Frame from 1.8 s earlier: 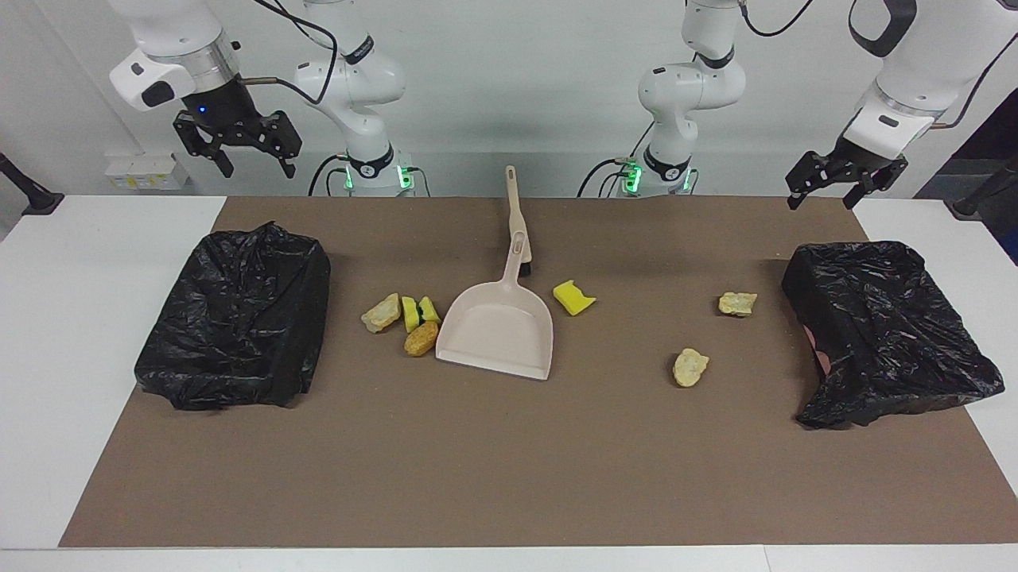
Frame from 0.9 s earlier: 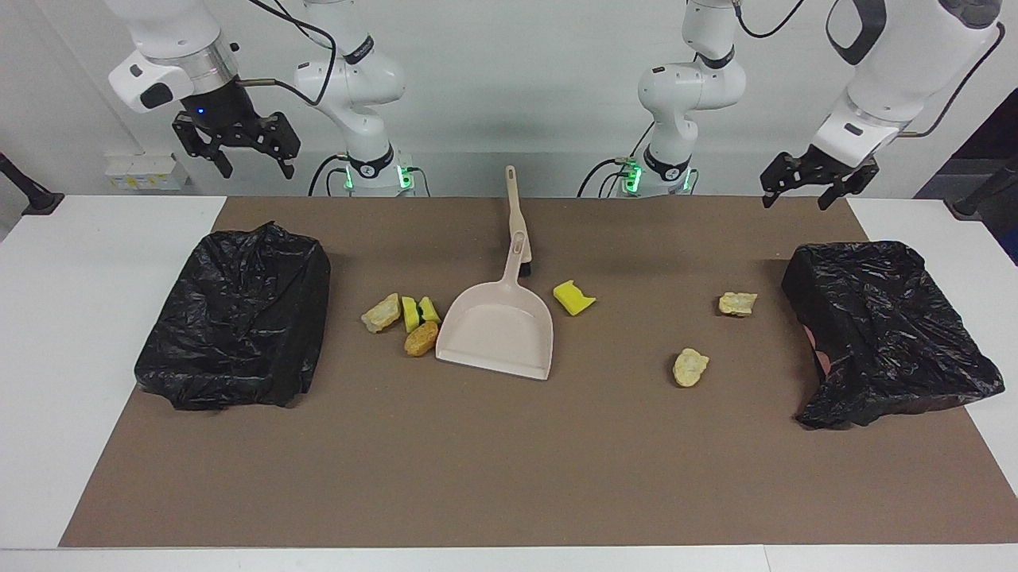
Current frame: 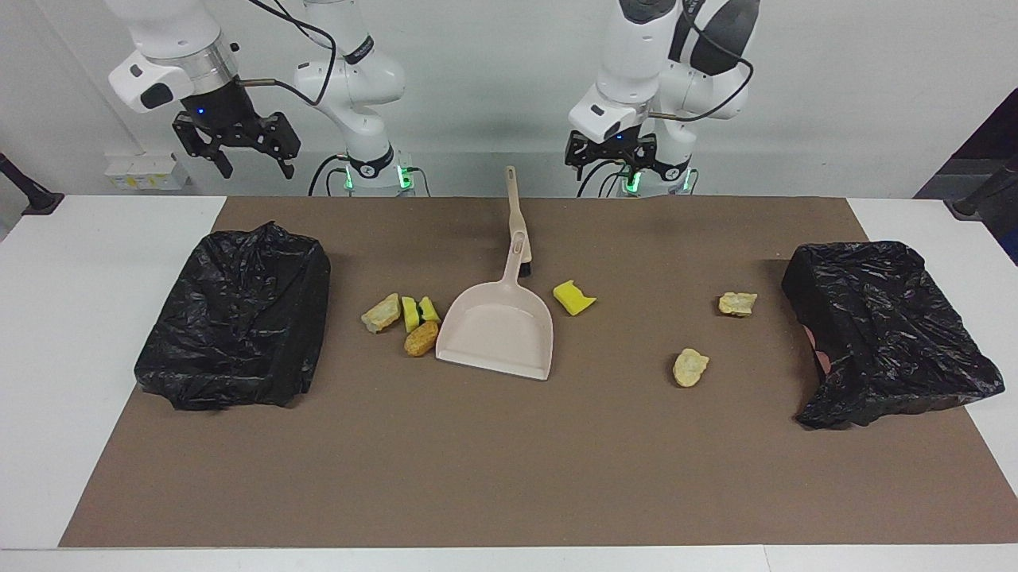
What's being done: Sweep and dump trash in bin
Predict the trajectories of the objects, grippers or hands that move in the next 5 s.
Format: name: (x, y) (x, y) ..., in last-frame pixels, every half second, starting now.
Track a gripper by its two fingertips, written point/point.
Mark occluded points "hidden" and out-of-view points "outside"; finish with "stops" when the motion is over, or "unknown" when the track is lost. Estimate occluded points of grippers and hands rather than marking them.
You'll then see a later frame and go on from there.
beige hand brush: (519, 224) (519, 224) (519, 224) (519, 224) (519, 224) (541, 220) (639, 245) (715, 264) (738, 271) (732, 299) (681, 319)
small bread chunk: (736, 304) (736, 304) (736, 304) (736, 304) (736, 304) (736, 304) (736, 304) (736, 304) (736, 304) (725, 311) (660, 327)
rounded bread piece: (689, 367) (689, 367) (689, 367) (689, 367) (689, 367) (689, 367) (689, 367) (689, 367) (689, 367) (687, 367) (665, 368)
robot's left gripper: (575, 178)/(622, 179) (522, 194)/(563, 194) (502, 209)/(540, 209) (497, 202)/(531, 201) (509, 201)/(519, 201) (553, 193)/(563, 190) (624, 229)/(632, 223) (689, 251)/(697, 243) (708, 269)/(716, 262) (684, 287)/(694, 283) (664, 285)/(675, 285)
robot's right gripper: (231, 174)/(288, 175) (231, 174)/(288, 175) (231, 174)/(288, 175) (228, 172)/(285, 173) (227, 171)/(284, 171) (227, 171)/(284, 171) (251, 178)/(307, 177) (383, 236)/(434, 239) (491, 265)/(533, 269) (495, 263)/(534, 269) (510, 264)/(524, 266)

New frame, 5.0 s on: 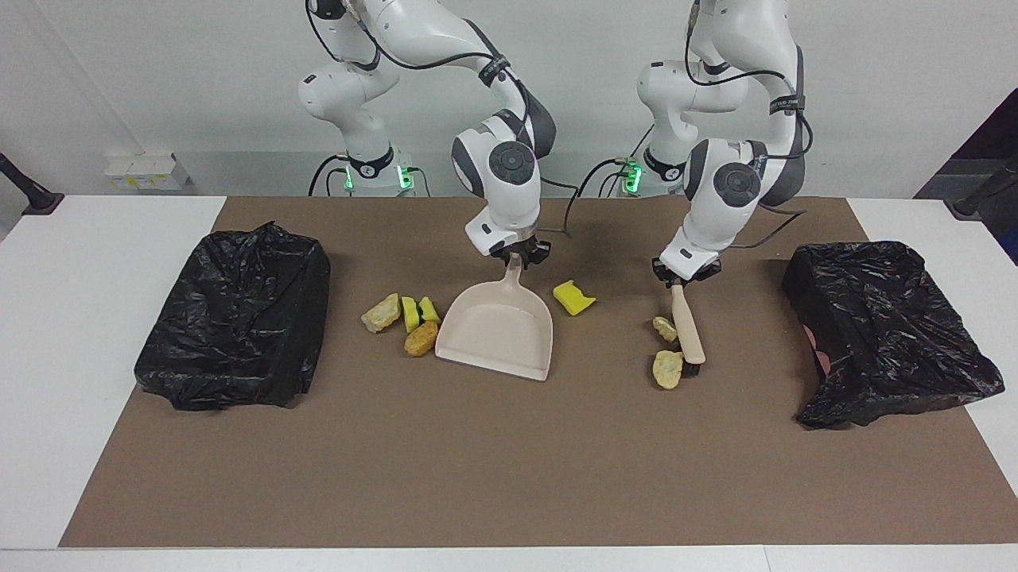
beige dustpan: (498, 321) (509, 324) (509, 313) (495, 296) (494, 284) stops
beige hand brush: (686, 321) (629, 299) (630, 296) (663, 313) (659, 315) (601, 291) (558, 265) (588, 262) (591, 264) (569, 260) (575, 273)
small yellow sponge piece: (573, 297) (573, 297) (571, 296) (569, 297) (567, 296) (557, 279) (531, 250) (533, 252) (534, 253) (519, 257) (504, 259)
small bread chunk: (665, 329) (610, 305) (606, 307) (607, 308) (604, 305) (584, 286) (556, 258) (554, 265) (553, 269) (537, 270) (522, 271)
rounded bread piece: (668, 369) (636, 361) (641, 364) (640, 363) (622, 356) (584, 343) (563, 332) stops
robot's left gripper: (666, 286)/(677, 286) (625, 266)/(636, 268) (640, 261)/(652, 263) (677, 283)/(689, 285) (650, 285)/(661, 288) (596, 257)/(606, 259) (557, 231)/(567, 234) (589, 221)/(600, 223) (582, 234)/(593, 234) (548, 216)/(558, 219) (589, 239)/(600, 243)
robot's right gripper: (509, 264)/(525, 266) (491, 261)/(505, 259) (451, 265)/(460, 256) (426, 271)/(430, 259) (438, 262)/(444, 252) stops

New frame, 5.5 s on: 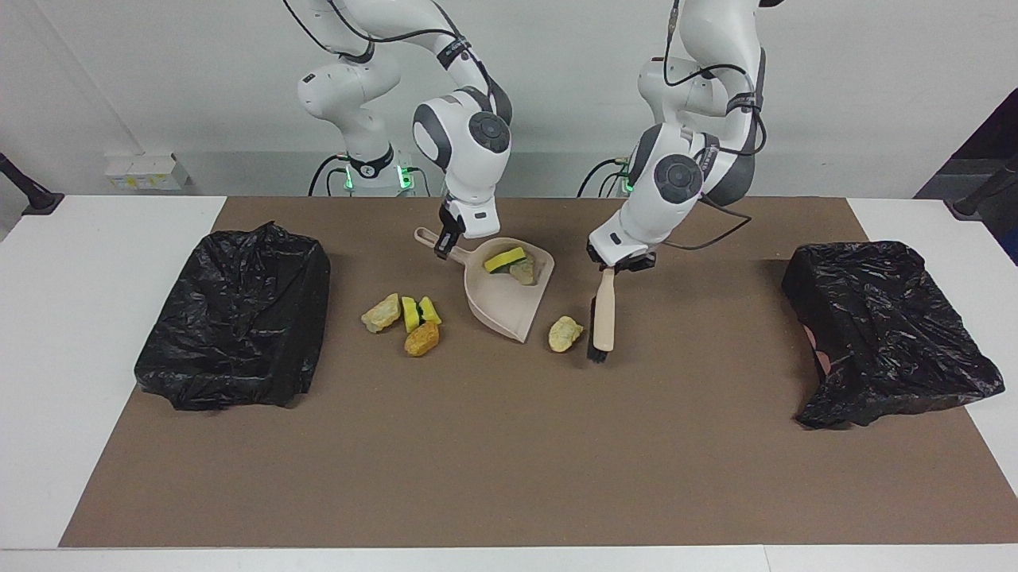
beige dustpan: (501, 283) (501, 283) (500, 283) (478, 283) (380, 264) (264, 252) (187, 256) (181, 257) (189, 244) (258, 228) (354, 258)
beige hand brush: (604, 308) (565, 287) (556, 273) (590, 289) (572, 276) (557, 263) stops
small yellow sponge piece: (504, 259) (504, 259) (498, 261) (479, 259) (388, 236) (278, 224) (208, 237) (277, 278) (280, 278) hidden (280, 278)
small bread chunk: (522, 272) (521, 271) (516, 269) (496, 269) (405, 245) (299, 233) (230, 243) (291, 259) (291, 259) hidden (291, 259)
rounded bread piece: (565, 334) (530, 319) (483, 301) (458, 301) (353, 283) (237, 271) (170, 279) (250, 303) (256, 298) stops
robot's left gripper: (600, 275)/(611, 278) (564, 245)/(573, 250) (570, 243)/(580, 247) (587, 254)/(598, 255) (555, 241)/(565, 240) (547, 237)/(557, 236) (545, 239)/(580, 235) (605, 268)/(646, 263) (706, 275)/(751, 270) (755, 245)/(805, 243) (763, 233)/(815, 232)
robot's right gripper: (443, 257)/(448, 247) (442, 257)/(448, 247) (442, 257)/(448, 247) (419, 252)/(427, 242) (297, 216)/(309, 206) (152, 202)/(168, 193) (99, 214)/(110, 202) (94, 223)/(101, 209) (85, 188)/(94, 175) (216, 173)/(231, 165) (362, 202)/(379, 199)

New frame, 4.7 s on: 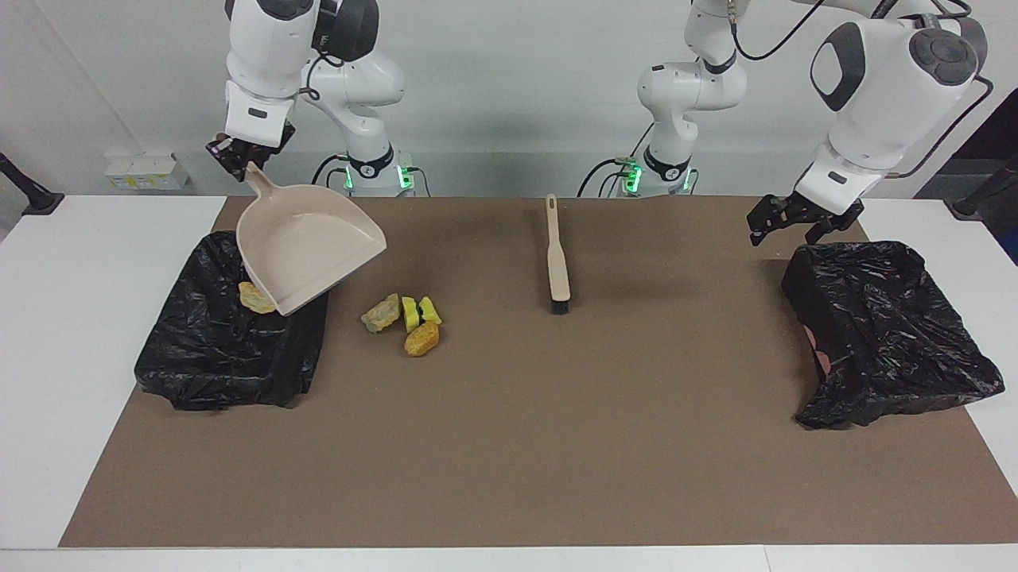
beige dustpan: (304, 238) (402, 276) (503, 347) (552, 400) (561, 412) (562, 413) (562, 413) (562, 413) (562, 413) (562, 413) (572, 415)
beige hand brush: (557, 259) (557, 259) (557, 259) (557, 259) (557, 259) (557, 259) (557, 259) (557, 259) hidden hidden (482, 247)
robot's left gripper: (762, 237)/(813, 236) (764, 232)/(816, 231) (764, 229)/(816, 228) (770, 227)/(823, 225) (767, 226)/(819, 225) (698, 256)/(751, 257) (589, 311)/(637, 313) (540, 332)/(584, 331) (531, 338)/(575, 335) (543, 339)/(563, 337) (584, 341)/(600, 341)
robot's right gripper: (287, 184)/(304, 179) (427, 237)/(444, 237) (526, 307)/(542, 306) (543, 340)/(558, 339) (529, 322)/(575, 318) (533, 246)/(579, 239) (536, 220)/(575, 214) (537, 230)/(570, 224) (548, 229)/(559, 227) (523, 220)/(534, 219) (435, 200)/(447, 200)

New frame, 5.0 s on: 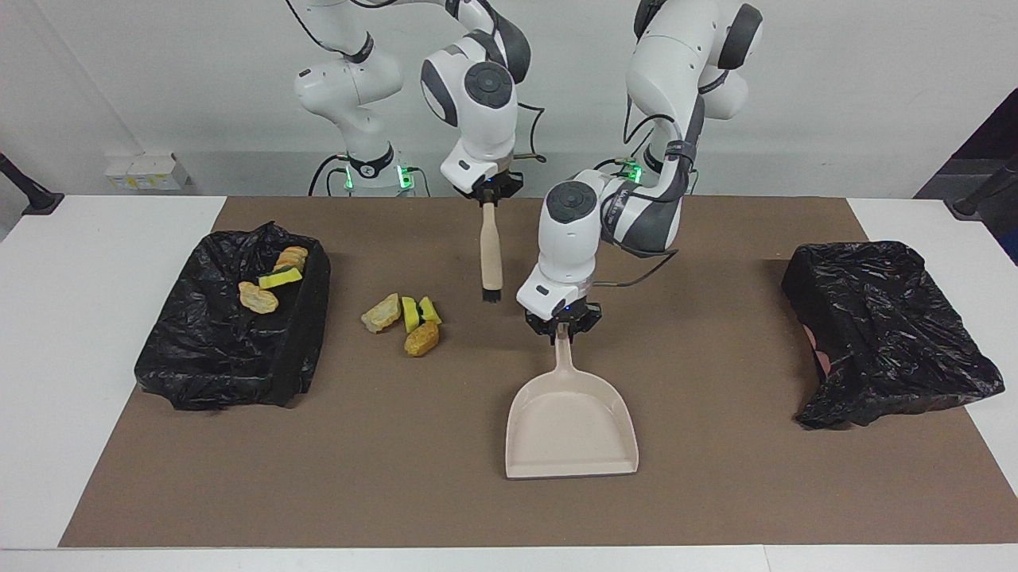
beige dustpan: (569, 416) (606, 402) (583, 367) (555, 331) (541, 313) (532, 304) (534, 317) (584, 320) (658, 322) (743, 312) (841, 290)
beige hand brush: (490, 245) (386, 270) (388, 293) (418, 301) (444, 297) (479, 292) (439, 263) (485, 249) (515, 248) stops
pale bread wedge: (380, 313) (380, 313) (389, 310) (421, 307) (447, 307) (495, 301) (512, 309) (558, 311) (631, 311) (716, 301) (813, 282)
yellow and green sponge: (420, 313) (420, 313) (421, 312) (448, 310) (474, 307) (529, 294) (544, 302) (594, 303) (668, 304) (751, 294) (847, 272)
golden brown potato: (422, 338) (422, 338) (422, 338) (446, 337) (471, 334) (500, 332) (526, 349) (578, 357) (659, 361) (747, 351) (850, 327)
robot's left gripper: (578, 342)/(594, 343) (644, 319)/(659, 326) (650, 318)/(658, 331) (612, 291)/(617, 303) (595, 280)/(599, 291) (586, 282)/(589, 293) (603, 296)/(607, 307) (654, 302)/(660, 315) (750, 295)/(758, 309) (844, 282)/(853, 295) (932, 246)/(944, 258)
robot's right gripper: (442, 198)/(454, 198) (348, 240)/(361, 240) (371, 261)/(383, 261) (423, 263)/(434, 263) (470, 258)/(481, 257) (471, 232)/(483, 231) (429, 221)/(442, 220) (474, 205)/(485, 205) (517, 211)/(527, 211) (508, 216)/(522, 216) (477, 237)/(518, 238)

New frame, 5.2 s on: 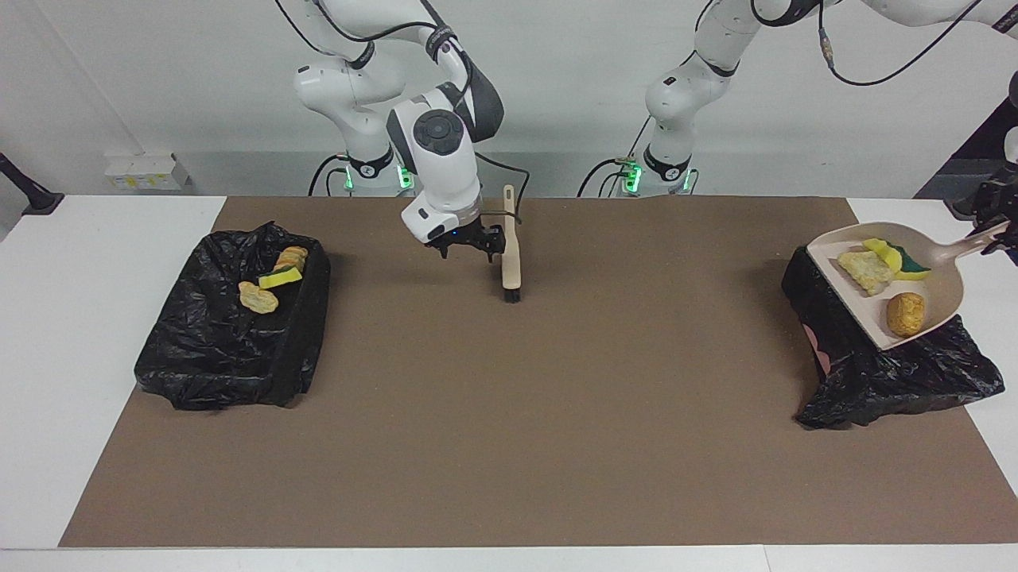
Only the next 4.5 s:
beige dustpan: (894, 278) (917, 284) (958, 278) (977, 268) (938, 289) (876, 308) (740, 343) (641, 346) (580, 356) (525, 389)
pale bread wedge: (865, 272) (883, 281) (899, 293) (859, 321) stops
yellow and green sponge: (897, 259) (920, 266) (946, 270) (900, 294) (874, 291) stops
golden brown potato: (905, 313) (925, 321) (937, 323) (905, 340) (905, 340) hidden (905, 340) stops
robot's left gripper: (972, 238)/(986, 250) outside outside outside outside (909, 248)/(928, 258) (761, 258)/(780, 264) (644, 259)/(662, 262) (563, 289)/(579, 292) (520, 313)/(534, 315)
robot's right gripper: (448, 255)/(490, 259) (389, 265)/(435, 273) (277, 227)/(330, 235) (197, 180)/(255, 185) (199, 177)/(256, 182) (202, 176)/(259, 180) stops

